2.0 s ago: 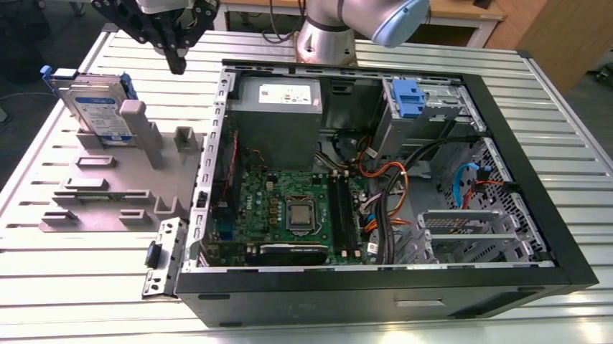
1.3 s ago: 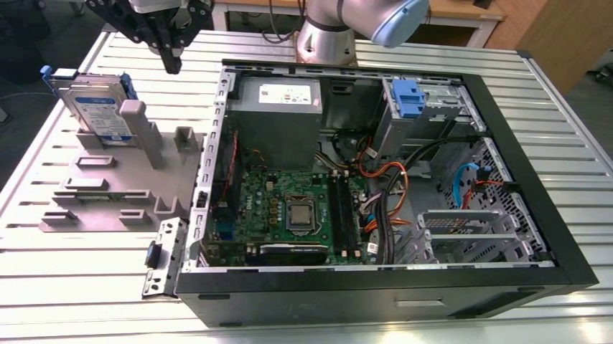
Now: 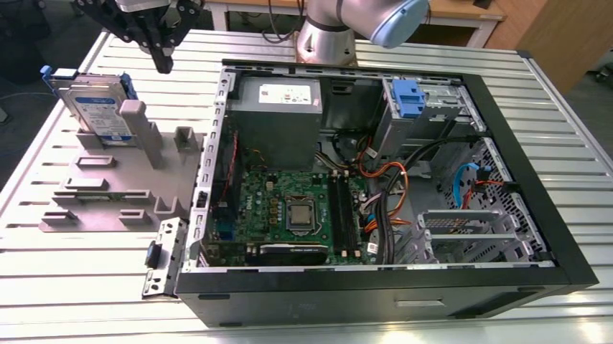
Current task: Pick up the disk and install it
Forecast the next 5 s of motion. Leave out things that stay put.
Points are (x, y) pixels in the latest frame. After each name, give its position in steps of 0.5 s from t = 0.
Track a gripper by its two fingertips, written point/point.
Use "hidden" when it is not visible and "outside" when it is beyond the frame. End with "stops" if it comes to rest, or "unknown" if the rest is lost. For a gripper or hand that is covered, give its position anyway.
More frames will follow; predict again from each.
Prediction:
gripper: (167, 69)/(167, 69) (164, 68)/(163, 68) (161, 68)/(161, 68) (160, 68)/(160, 68) (160, 68)/(159, 68) stops

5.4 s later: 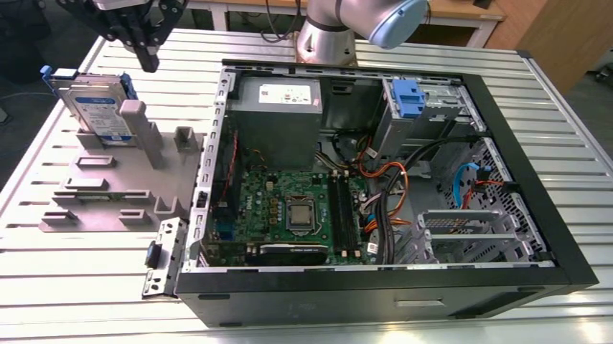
gripper: (154, 68)/(154, 68) (153, 68)/(153, 68) (152, 68)/(151, 68) (151, 68)/(150, 68) (149, 68)/(149, 67) (148, 68)/(148, 67) (148, 67)/(147, 67) (147, 66)/(147, 66) (146, 66)/(146, 66) (142, 64)/(142, 64) (135, 63)/(135, 63)

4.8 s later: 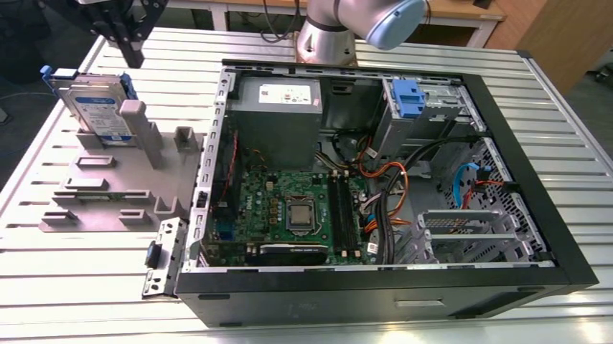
gripper: (138, 63)/(138, 63) (132, 62)/(132, 62) (128, 61)/(128, 61) (125, 61)/(124, 61) (122, 61)/(122, 61) (122, 61)/(121, 61) (121, 61)/(121, 61) (119, 61)/(118, 61) (112, 60)/(111, 60) (103, 59)/(103, 59) (93, 57)/(93, 57)

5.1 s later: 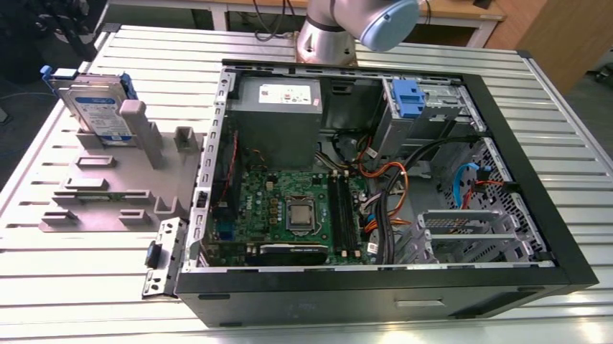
gripper: (91, 57)/(91, 57) (82, 56)/(82, 55) (78, 55)/(78, 55) (78, 55)/(78, 55) (78, 55)/(78, 55) (76, 55)/(75, 55) (71, 55)/(71, 55) (65, 55)/(65, 55) (61, 52)/(60, 52) (57, 50)/(56, 50) (53, 48)/(52, 48)

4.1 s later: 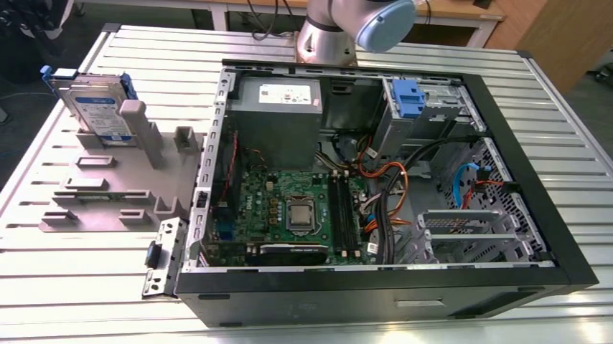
gripper: (60, 52)/(60, 52) (56, 50)/(55, 50) (52, 48)/(51, 48) stops

